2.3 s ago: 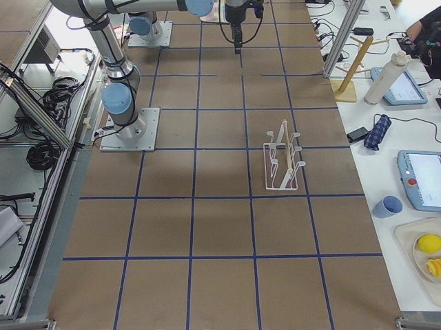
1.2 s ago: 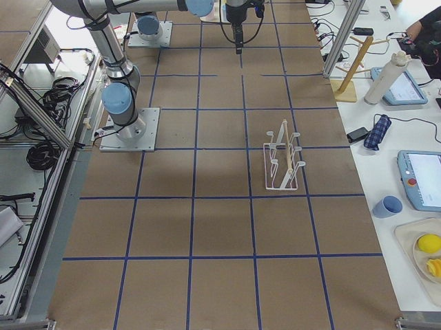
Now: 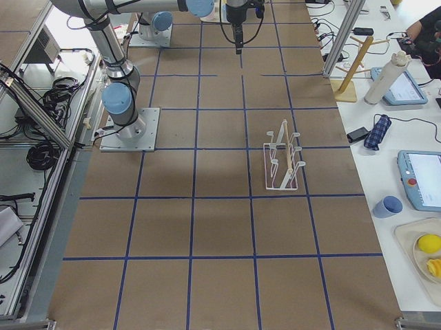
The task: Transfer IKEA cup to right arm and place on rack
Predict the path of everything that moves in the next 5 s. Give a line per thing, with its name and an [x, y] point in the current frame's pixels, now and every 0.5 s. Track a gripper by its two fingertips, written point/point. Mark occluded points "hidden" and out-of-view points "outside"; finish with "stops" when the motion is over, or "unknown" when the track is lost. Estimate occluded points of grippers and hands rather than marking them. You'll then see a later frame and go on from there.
robot's left gripper: outside outside outside outside/[232, 0] outside/[231, 2] [235, 0]/[231, 3] [233, 1]/[233, 1] outside outside [242, 3]/[242, 3] [241, 14]/[241, 14]
robot's right gripper: [237, 40]/[239, 54] [237, 41]/[239, 54] [237, 40]/[239, 54] [237, 40]/[239, 54] [237, 40]/[239, 54] [237, 40]/[239, 54] [237, 41]/[239, 54] [236, 44]/[239, 58] [230, 52]/[234, 69] [224, 57]/[227, 78] [216, 64]/[218, 89]

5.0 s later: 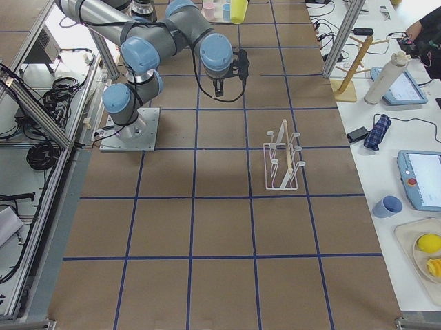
yellow cup: [238, 10] [236, 12] [233, 15] [226, 21] stops
robot's left gripper: [241, 14]/[241, 14] [244, 17]/[244, 17] [235, 25]/[235, 24] [227, 31]/[227, 31] stops
robot's right gripper: [217, 64]/[219, 89] [218, 52]/[216, 77] [220, 42]/[217, 66] [222, 33]/[219, 57] [222, 29]/[217, 52] [220, 22]/[215, 45] [223, 16]/[219, 40] [226, 18]/[221, 41] [228, 18]/[223, 40] [228, 21]/[224, 37] [228, 21]/[224, 37]

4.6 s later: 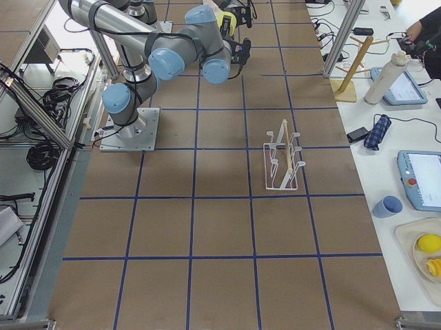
yellow cup: [226, 23] [226, 23] [229, 25] [233, 28] [235, 39] [236, 62] [243, 83] [255, 103] [267, 122] [269, 128] [270, 133]
robot's left gripper: [228, 33]/[228, 33] [228, 33]/[228, 32] [229, 39]/[227, 26] [234, 33]/[233, 17] [240, 34]/[240, 16] [237, 31]/[237, 19] [235, 18]/[235, 15] outside/[228, 0] outside/[228, 1] outside outside
robot's right gripper: [228, 21]/[224, 37] [228, 21]/[224, 37] [228, 20]/[225, 36] [233, 22]/[229, 39] [237, 30]/[233, 46] [238, 52]/[234, 68] [247, 80]/[244, 95] [256, 97]/[255, 110] [269, 110]/[270, 123] [273, 117]/[274, 129] [273, 123]/[274, 135]

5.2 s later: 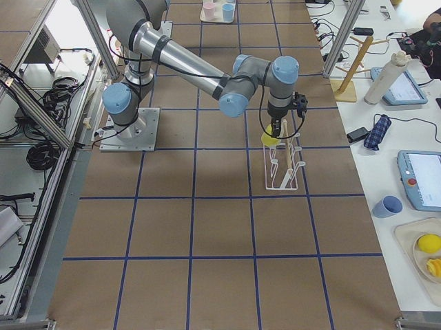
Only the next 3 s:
robot's right gripper: [274, 124]/[274, 137] [276, 115]/[277, 133] [264, 79]/[267, 96] [245, 47]/[247, 62] [230, 38]/[231, 53] [233, 42]/[234, 56] [238, 42]/[239, 56]

